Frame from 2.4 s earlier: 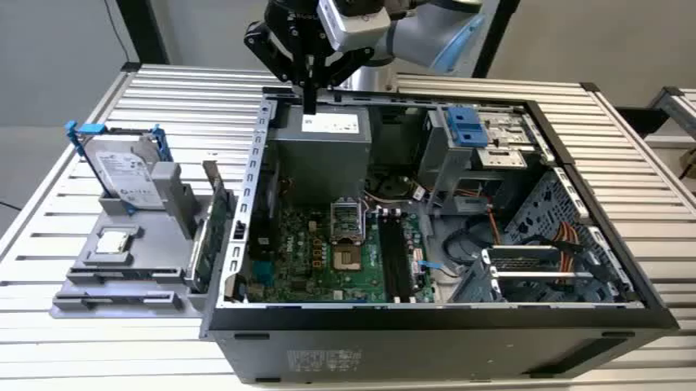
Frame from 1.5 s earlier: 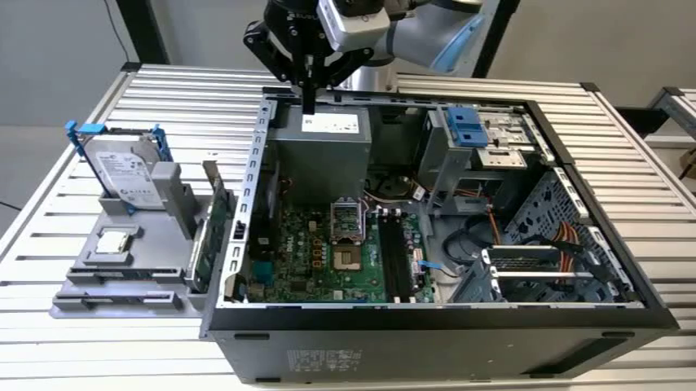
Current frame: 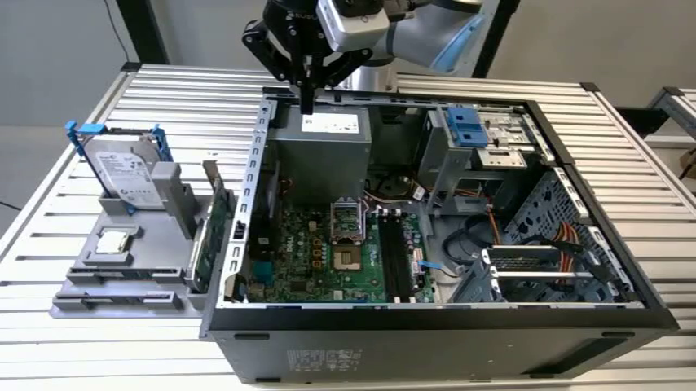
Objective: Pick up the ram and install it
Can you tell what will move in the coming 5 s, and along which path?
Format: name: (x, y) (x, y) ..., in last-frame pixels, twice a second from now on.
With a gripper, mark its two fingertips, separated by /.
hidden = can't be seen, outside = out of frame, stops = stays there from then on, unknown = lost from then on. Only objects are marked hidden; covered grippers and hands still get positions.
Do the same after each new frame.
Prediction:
gripper: (309, 109)/(309, 109) (308, 109)/(308, 109) (307, 109)/(307, 109) (302, 109)/(302, 109) (295, 109)/(295, 109) (286, 108)/(286, 108) (279, 108)/(279, 108) (274, 108)/(274, 108) (268, 108)/(268, 108) (262, 108)/(262, 108) (257, 107)/(257, 107)

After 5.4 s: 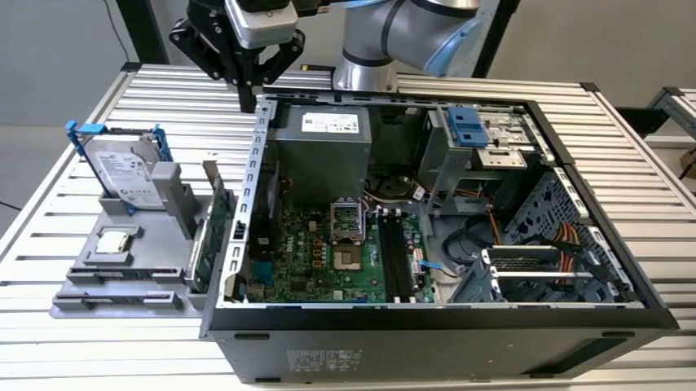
gripper: (252, 107)/(252, 107) (246, 107)/(246, 107) (240, 107)/(240, 107) (234, 107)/(234, 107) (229, 107)/(229, 107) (225, 106)/(225, 106) (218, 106)/(218, 106) (213, 106)/(213, 106) (207, 106)/(207, 106) (201, 106)/(201, 106) (196, 105)/(196, 105)

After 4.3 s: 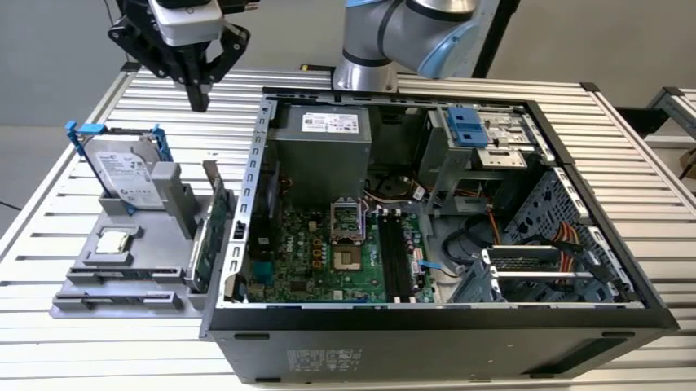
gripper: (204, 106)/(204, 106) (198, 106)/(198, 106) (193, 105)/(193, 105) (188, 105)/(188, 105) (185, 105)/(185, 105) (181, 105)/(181, 105) (178, 105)/(178, 105) (174, 105)/(174, 105) (171, 105)/(171, 105) (167, 105)/(167, 105) (164, 104)/(164, 104)

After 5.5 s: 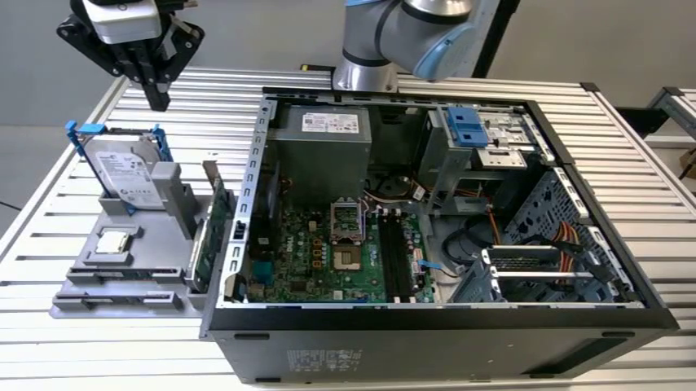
gripper: (163, 104)/(163, 104) (163, 104)/(163, 104) (159, 104)/(159, 104) (151, 104)/(151, 104) (145, 104)/(145, 104) (137, 104)/(137, 104) (131, 104)/(131, 104) (125, 103)/(125, 103) (119, 103)/(119, 103) (114, 103)/(114, 103) (109, 103)/(109, 103)

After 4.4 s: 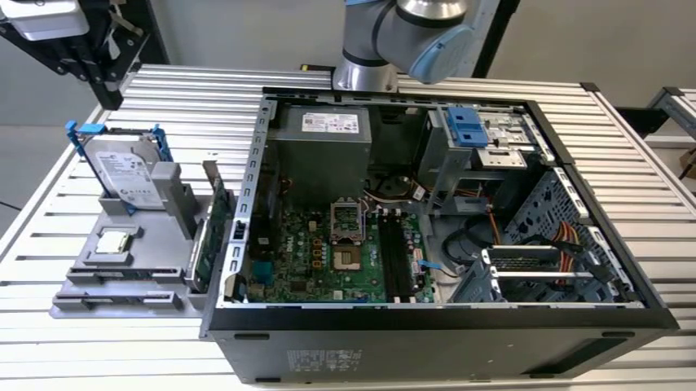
gripper: (115, 103)/(115, 103) (110, 103)/(110, 103) (104, 103)/(104, 103) (99, 103)/(99, 103) (94, 102)/(94, 102) (90, 102)/(90, 102) (85, 102)/(85, 102) (84, 103)/(84, 103) (82, 106)/(82, 106) stops

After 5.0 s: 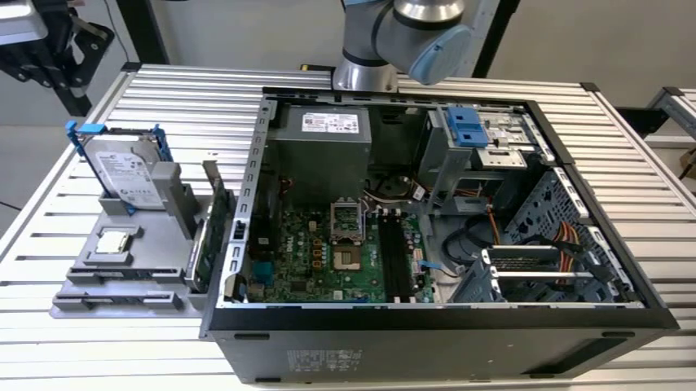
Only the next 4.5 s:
gripper: (82, 109)/(82, 109) (82, 110)/(82, 110) (82, 113)/(82, 113) (83, 116)/(83, 116) (83, 120)/(83, 120) (83, 124)/(83, 124) (84, 127)/(84, 127) (86, 129)/(86, 129) (88, 134)/(88, 134) (85, 139)/(85, 139)

